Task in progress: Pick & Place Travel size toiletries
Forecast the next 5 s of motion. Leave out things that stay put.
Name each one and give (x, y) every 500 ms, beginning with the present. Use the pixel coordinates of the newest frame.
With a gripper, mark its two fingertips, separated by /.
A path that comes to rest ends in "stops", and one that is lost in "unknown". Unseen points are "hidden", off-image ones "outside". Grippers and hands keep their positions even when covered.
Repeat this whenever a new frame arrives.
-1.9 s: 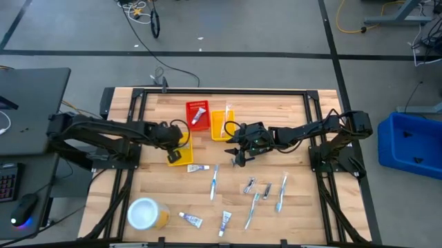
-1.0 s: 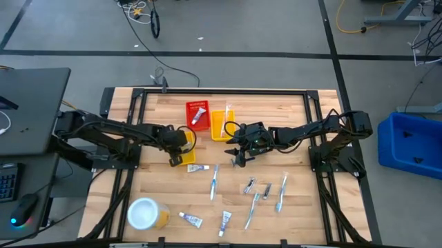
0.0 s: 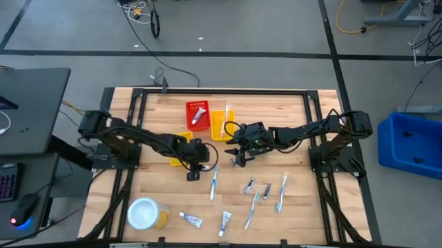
robot's left gripper: (205, 161)/(205, 167) (202, 165)/(202, 171) (202, 167)/(202, 170) (205, 163)/(205, 164) (204, 131)/(204, 132) (202, 111)/(202, 113) (201, 115)/(202, 118) (201, 113)/(202, 118) (207, 129)/(208, 134) (214, 152)/(212, 158) (216, 176)/(213, 182)
robot's right gripper: (225, 151)/(226, 144) (225, 151)/(227, 143) (225, 151)/(226, 144) (225, 151)/(227, 144) (227, 152)/(229, 145) (228, 153)/(229, 145) (228, 152)/(229, 145) (228, 153)/(229, 145) (228, 157)/(229, 148) (229, 165)/(229, 157) (229, 172)/(230, 163)

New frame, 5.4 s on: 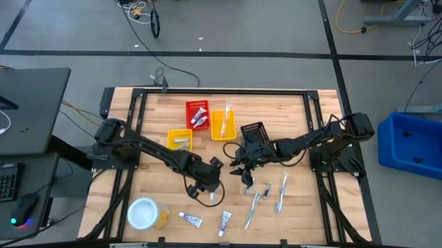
blue and white toothbrush: (214, 183) hidden hidden hidden (216, 160) (220, 129) (222, 125) (223, 121) stops
robot's left gripper: (216, 181)/(211, 187) (216, 184)/(211, 188) (214, 185)/(213, 185) (213, 172)/(213, 172) (216, 146)/(216, 146) (223, 124)/(223, 124) (221, 109)/(222, 109) (223, 109)/(224, 109) (218, 114)/(219, 114) (218, 114)/(221, 115) (217, 110)/(223, 112)
robot's right gripper: (230, 173)/(230, 166) (231, 177)/(231, 170) (230, 175)/(231, 168) (236, 175)/(237, 169) (236, 169)/(237, 164) (236, 156)/(238, 151) (235, 156)/(238, 151) (235, 155)/(237, 151) (235, 156)/(238, 151) (234, 157)/(238, 149) (234, 161)/(237, 153)

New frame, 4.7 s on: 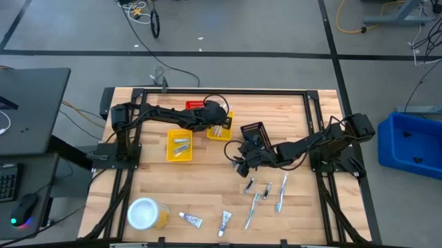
dark blue razor: (242, 161) (242, 161) (242, 161) (242, 161) (242, 161) (242, 161) (242, 161) (242, 161) (242, 159) (241, 151) hidden
robot's left gripper: (217, 113)/(222, 115) (219, 106)/(224, 110) (205, 110)/(209, 115) (199, 129)/(200, 136) (198, 134)/(200, 140) (205, 145)/(205, 151) stops
robot's right gripper: (234, 157)/(238, 149) (235, 166)/(236, 158) (242, 166)/(241, 157) (245, 166)/(244, 158) (243, 165)/(242, 157) (243, 166)/(242, 157) (246, 166)/(245, 159) (245, 164)/(244, 160) (242, 164)/(242, 162) (247, 147)/(247, 145) (261, 132)/(262, 130)

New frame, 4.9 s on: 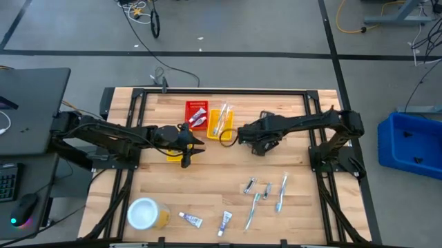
silver nail clipper: (249, 185) (249, 185) (249, 185) (249, 185) (249, 185) (249, 185) (249, 185) (244, 181) (221, 159) (211, 146) (211, 143)
robot's right gripper: (260, 134)/(260, 132) (262, 136)/(263, 134) (261, 135)/(264, 131) (250, 142)/(253, 135) (245, 176)/(242, 170) (252, 191)/(246, 183) (253, 187)/(249, 180) (249, 186)/(248, 184) (224, 158)/(223, 155) (216, 148)/(216, 146) (215, 145)/(216, 143)

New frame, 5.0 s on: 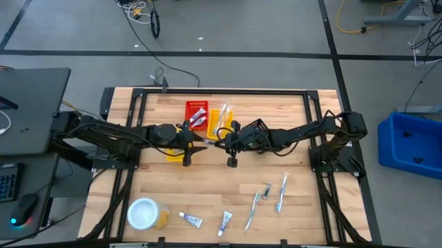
silver nail clipper: (211, 143) (211, 143) (210, 143) (209, 143) (209, 143) (197, 137) (190, 138) (186, 141) (181, 145) (180, 147) (179, 149)
robot's left gripper: (207, 141)/(208, 148) (209, 141)/(209, 147) (209, 140)/(209, 147) (209, 140)/(209, 147) (209, 141)/(209, 144) (202, 135)/(202, 138) (179, 138)/(181, 140) (181, 139)/(184, 142) (181, 143)/(184, 148) (199, 155)/(198, 162) (203, 175)/(201, 182)

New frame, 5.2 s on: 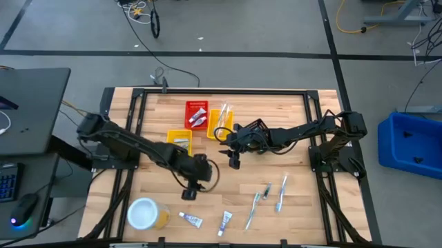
robot's left gripper: (206, 181)/(204, 189) (206, 203)/(204, 213) (195, 214)/(193, 224) (194, 213)/(191, 224) (191, 212)/(189, 219) (193, 208)/(193, 212) (195, 184)/(194, 187) (197, 158)/(197, 162) (194, 125)/(195, 128) (197, 109)/(198, 111) (196, 115)/(197, 117)
robot's right gripper: (219, 152)/(220, 144) (223, 154)/(225, 146) (223, 153)/(225, 147) (224, 153)/(225, 147) (224, 153)/(226, 147) (224, 153)/(226, 147) (232, 160)/(234, 154) (232, 164)/(233, 159) stops

